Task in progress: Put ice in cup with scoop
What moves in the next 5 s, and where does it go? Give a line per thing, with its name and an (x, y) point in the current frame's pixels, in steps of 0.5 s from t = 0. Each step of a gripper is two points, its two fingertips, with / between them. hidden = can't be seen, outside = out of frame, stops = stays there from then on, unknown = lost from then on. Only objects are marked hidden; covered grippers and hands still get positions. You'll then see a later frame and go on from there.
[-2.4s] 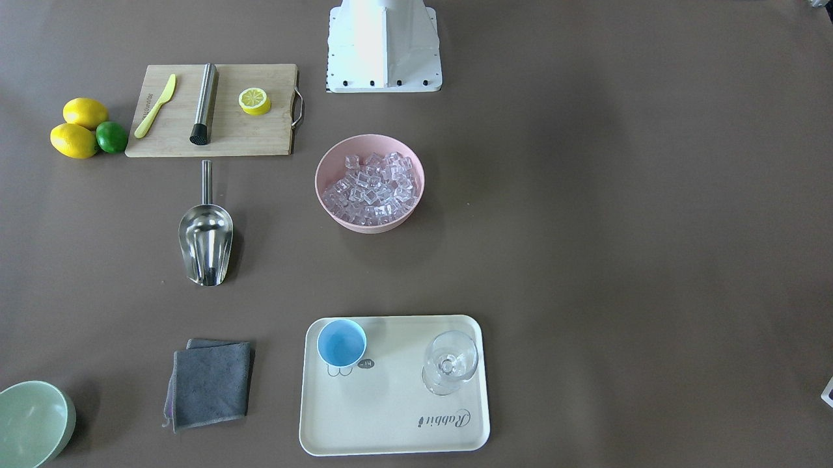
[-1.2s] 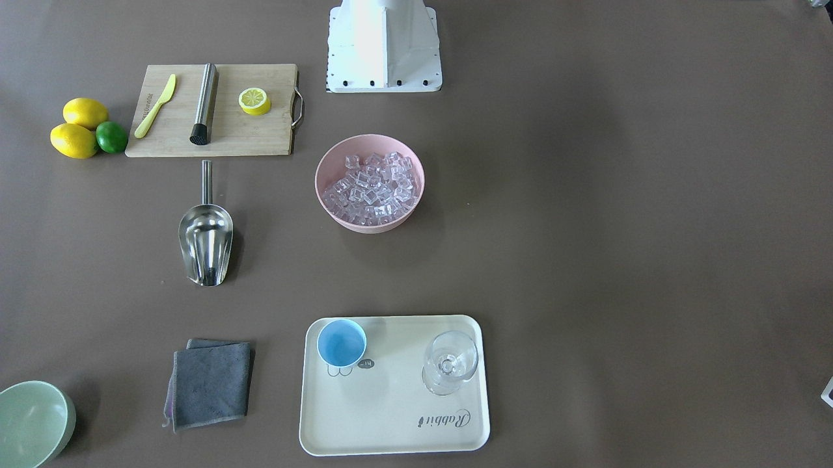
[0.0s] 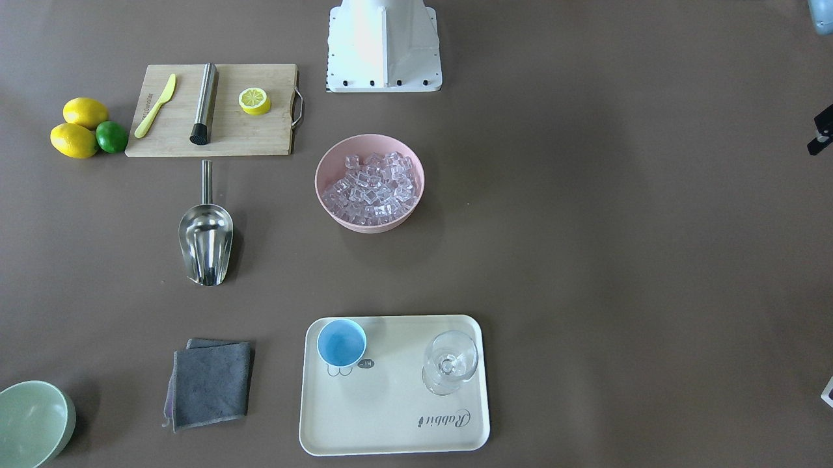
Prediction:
metal scoop: (206, 231) (206, 231) (206, 231) (206, 231) (206, 231) (206, 231) (204, 231) (201, 231) (192, 220) (177, 208) (149, 194)
robot's left gripper: (813, 178)/(757, 159) (716, 179)/(668, 148) (658, 183)/(617, 147) (617, 218)/(580, 177) (575, 213)/(545, 172) (549, 227)/(524, 189) (502, 235)/(488, 197) (487, 236)/(475, 199) (479, 234)/(469, 197) (476, 235)/(466, 198) (466, 229)/(458, 190)
robot's right gripper: (10, 174)/outside (123, 174)/(69, 180) (199, 171)/(151, 175) (225, 178)/(182, 181) (234, 178)/(192, 181) (234, 178)/(192, 181) (227, 179)/(200, 181) (219, 180)/(208, 180) (208, 164)/(198, 165) (136, 167)/(123, 172) (108, 154)/(95, 160)

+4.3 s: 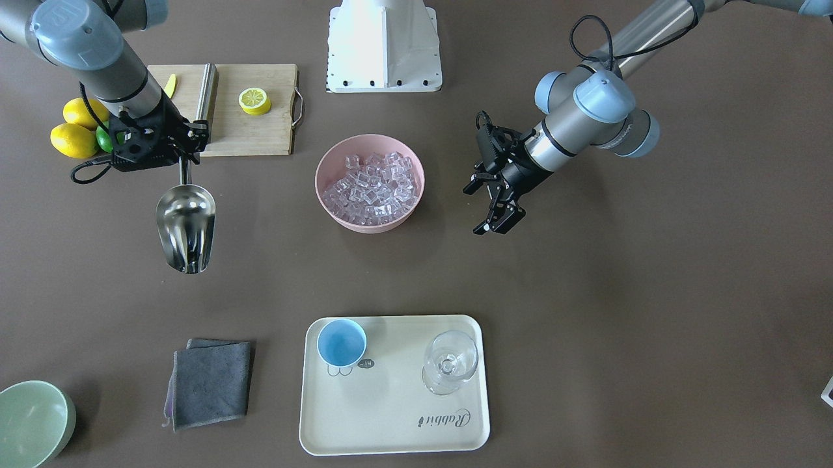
metal scoop: (186, 212) (158, 198) (130, 184) (138, 168) (208, 149) (247, 142) (278, 139) (309, 136) (318, 137) (324, 144) (331, 156)
robot's left gripper: (478, 236)/(468, 199) (469, 231)/(460, 192) (458, 226)/(452, 187) (445, 219)/(441, 181) stops
robot's right gripper: (161, 164)/(148, 167) (113, 161)/(100, 167) (82, 132)/(70, 140) (68, 112)/(57, 120) (164, 101)/(158, 111) (211, 75)/(204, 85) (240, 69)/(232, 79) (258, 75)/(250, 85) (269, 76)/(261, 85) (276, 84)/(268, 93) (285, 100)/(277, 109)

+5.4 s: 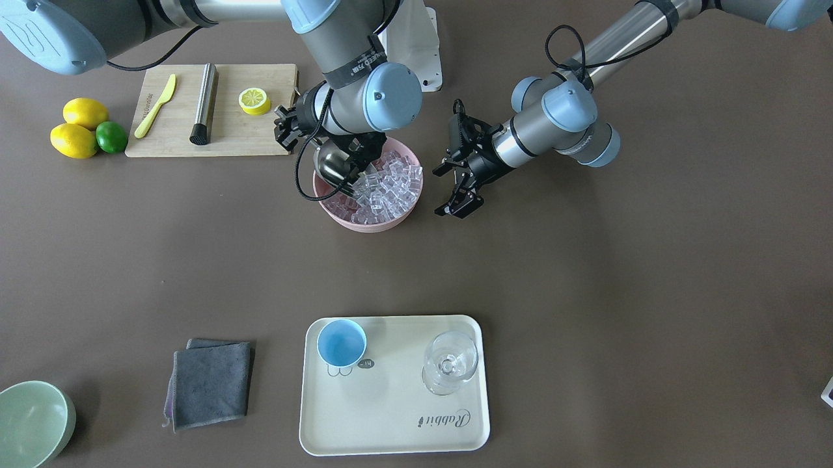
metal scoop: (337, 165) (334, 167) (331, 167) (329, 164) (328, 160) (330, 154) (331, 147) (332, 142) (330, 142) (307, 158) (294, 191)
cluster of clear ice cubes: (371, 190) (369, 189) (368, 186) (366, 181) (365, 174) (365, 167) (366, 160) (367, 152) (364, 152) (334, 176) (314, 212)
robot's right gripper: (288, 114)/(281, 122) (279, 126)/(273, 134) (269, 130)/(264, 138) (269, 137)/(264, 146) (267, 138)/(263, 147) (267, 139)/(263, 148) (270, 133)/(266, 142) (274, 133)/(271, 142) (263, 130)/(259, 140) (251, 130)/(246, 140) (245, 146)/(235, 155)

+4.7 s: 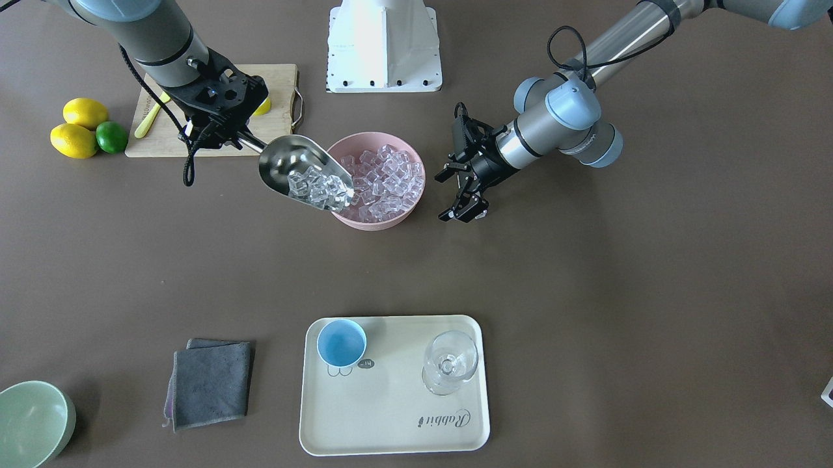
metal scoop: (295, 166) (292, 213) (289, 260) (304, 284) (315, 285) (320, 276) (325, 269) (322, 259) (273, 236) (234, 226) (194, 217)
cluster of clear ice cubes: (319, 187) (309, 235) (299, 284) (313, 308) (324, 312) (330, 315) (338, 332) (344, 346) stops
robot's left gripper: (444, 221)/(439, 185) (444, 223)/(440, 187) (446, 225)/(441, 189) (448, 229)/(441, 193) (447, 228)/(441, 193) (447, 228)/(441, 193) (447, 228)/(441, 193) (447, 229)/(441, 193) (447, 228)/(440, 193) (448, 228)/(441, 193) (462, 227)/(454, 190)
robot's right gripper: (250, 135)/(243, 145) (239, 164)/(228, 171) (261, 191)/(249, 196) (294, 215)/(282, 219) (307, 206)/(295, 210) (312, 192)/(300, 195) (323, 183)/(310, 185) (321, 182)/(308, 184) (278, 158)/(265, 161) (224, 146)/(212, 146) (215, 154)/(204, 154)

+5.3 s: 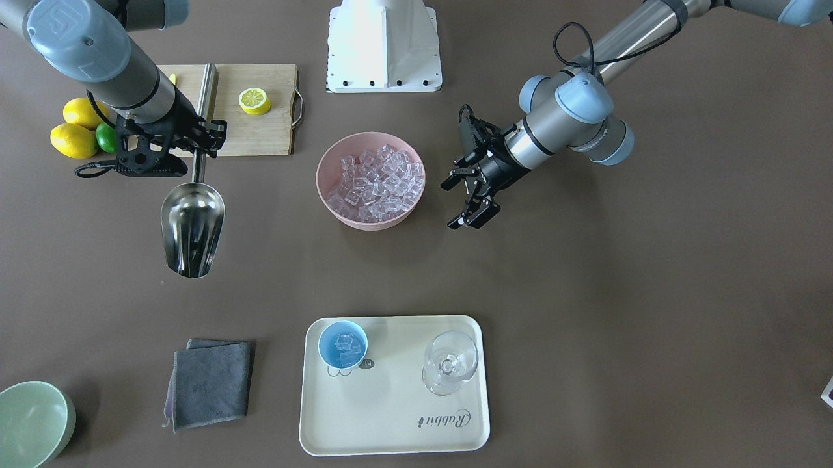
robot's left gripper: (491, 219)/(478, 180) (562, 214)/(537, 175) (670, 218)/(629, 181) (798, 208)/(741, 180) outside/(816, 168) outside/(828, 169) outside/(826, 168) outside/(825, 162) outside/(816, 152) stops
robot's right gripper: (216, 156)/(205, 156) (219, 166)/(208, 167) (217, 167)/(206, 167) (214, 167)/(204, 167) (215, 169)/(205, 169) (229, 166)/(195, 167) (227, 161)/(182, 166) (196, 167)/(146, 178) (164, 174)/(111, 185) (126, 184)/(71, 194) (58, 190)/outside

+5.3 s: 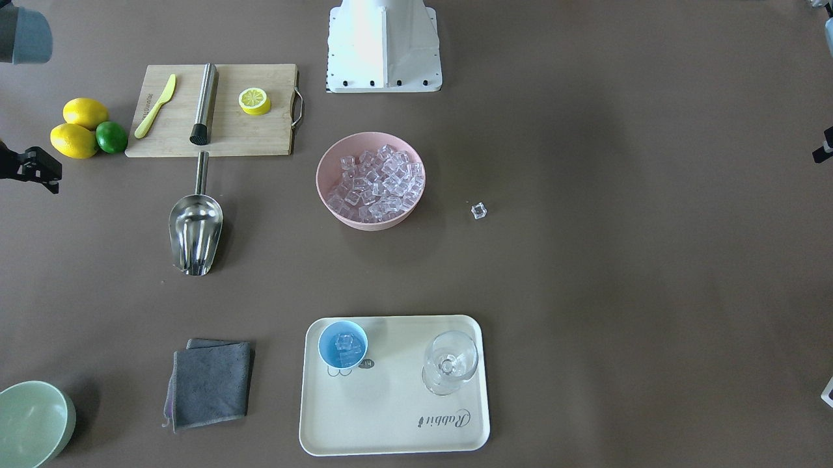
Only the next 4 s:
robot's right gripper: (11, 188)/outside outside outside outside outside stops

